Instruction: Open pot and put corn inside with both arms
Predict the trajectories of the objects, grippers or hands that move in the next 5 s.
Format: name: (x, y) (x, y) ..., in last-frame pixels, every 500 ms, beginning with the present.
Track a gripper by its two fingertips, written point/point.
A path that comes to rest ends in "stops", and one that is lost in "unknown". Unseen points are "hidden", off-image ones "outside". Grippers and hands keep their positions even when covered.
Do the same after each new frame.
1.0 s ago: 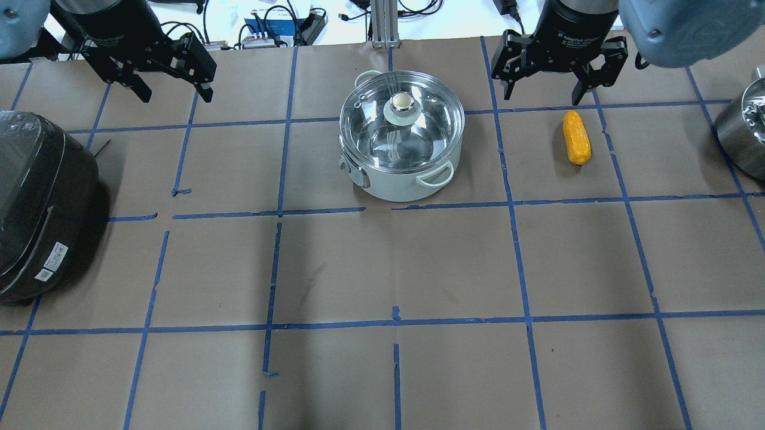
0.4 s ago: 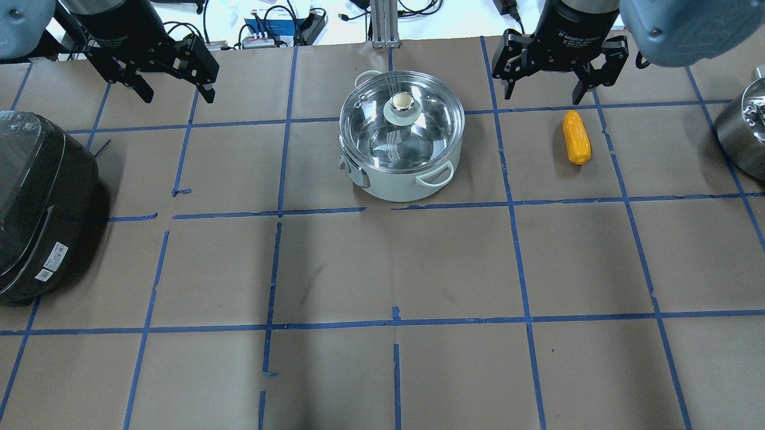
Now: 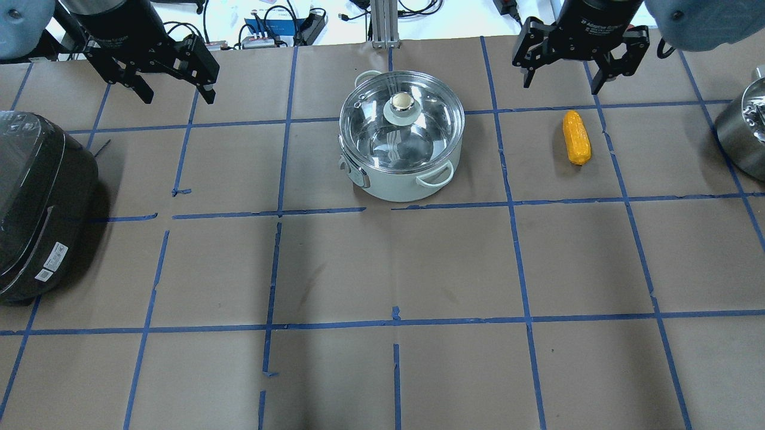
glass pot lid: (402, 119) (402, 119) (402, 119) (402, 119) (402, 119) (402, 119) (402, 115) (379, 94) (267, 90) (222, 129) (222, 148)
yellow corn cob: (576, 137) (576, 137) (576, 137) (576, 137) (576, 137) (575, 141) (578, 133) (570, 107) (486, 67) (392, 97) (402, 116)
robot's left gripper: (156, 100)/(212, 100) (253, 73)/(305, 74) (348, 77)/(396, 76) (374, 91)/(422, 88) (380, 99)/(425, 97) (384, 108)/(424, 105) (393, 106)/(417, 105) (362, 78)/(390, 76) (248, 74)/(274, 72) (207, 120)/(229, 118) (207, 138)/(227, 136)
robot's right gripper: (529, 83)/(590, 89) (549, 76)/(604, 81) (561, 108)/(606, 111) (557, 130)/(596, 130) (555, 136)/(590, 136) (558, 141)/(586, 141) (565, 136)/(583, 136) (557, 102)/(576, 101) (465, 63)/(486, 61) (382, 98)/(401, 94) (393, 121)/(411, 115)

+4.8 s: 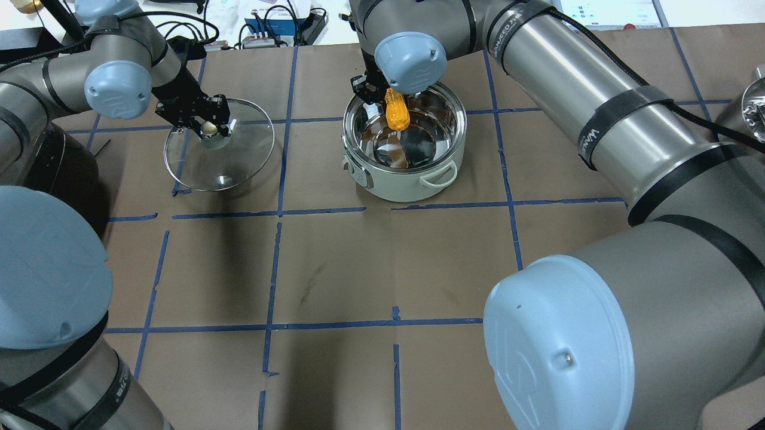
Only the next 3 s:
yellow corn cob: (397, 107) (409, 126) (422, 130) (433, 131) stops
robot's left gripper: (204, 134)/(225, 133) (205, 136)/(230, 134) (183, 118)/(228, 115) (198, 110)/(251, 114) (197, 89)/(250, 97) (197, 87)/(250, 96) (193, 82)/(245, 91)
robot's right gripper: (387, 109)/(405, 104) (401, 130)/(418, 124) (394, 122)/(433, 109) (429, 79)/(480, 70) (492, 95)/(551, 95) (508, 105)/(569, 107) (510, 106)/(571, 108)

